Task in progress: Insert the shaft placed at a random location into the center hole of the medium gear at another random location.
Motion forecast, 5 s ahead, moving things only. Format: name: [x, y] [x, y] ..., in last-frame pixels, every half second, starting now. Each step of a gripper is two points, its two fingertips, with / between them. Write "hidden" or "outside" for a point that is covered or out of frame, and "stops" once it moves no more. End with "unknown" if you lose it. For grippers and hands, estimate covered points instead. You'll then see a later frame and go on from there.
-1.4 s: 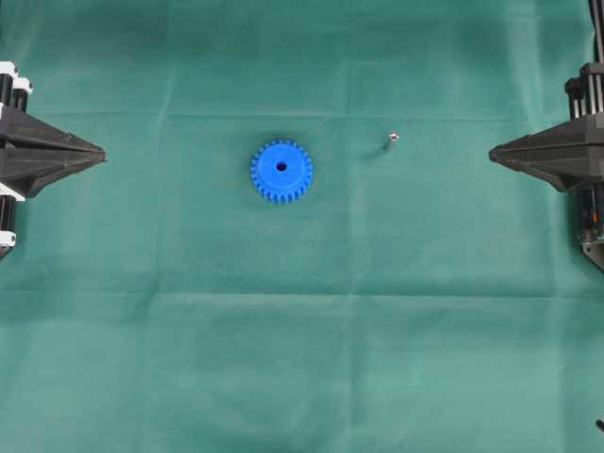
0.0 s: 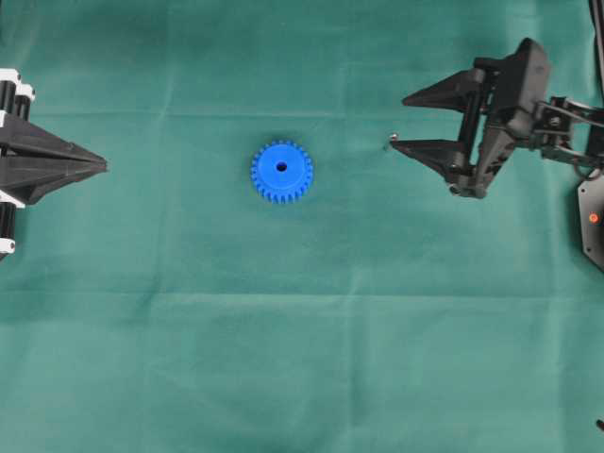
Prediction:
small metal shaft: [391, 143] [391, 143] [391, 143] [389, 144] [386, 137] [384, 133] [345, 142] [292, 155] [280, 158] stops
robot's right gripper: [387, 145]/[400, 96] [379, 154]/[393, 111] [385, 142]/[389, 129] [384, 144]/[386, 137] [380, 133]/[382, 126] [378, 130]/[381, 122] [344, 138]/[346, 129] [278, 151]/[280, 142] [269, 154]/[270, 146] [270, 157]/[271, 148] [272, 158]/[274, 150]

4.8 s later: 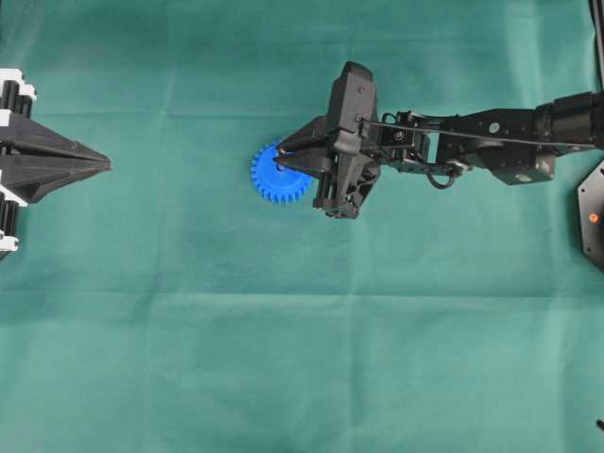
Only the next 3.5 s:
robot's right gripper: [271, 156]/[272, 148] [272, 162]/[274, 154] [274, 165]/[275, 157] [274, 165]/[275, 157] [268, 188]/[277, 140] [264, 179]/[272, 132] [264, 170]/[273, 120] [297, 169]/[305, 118]

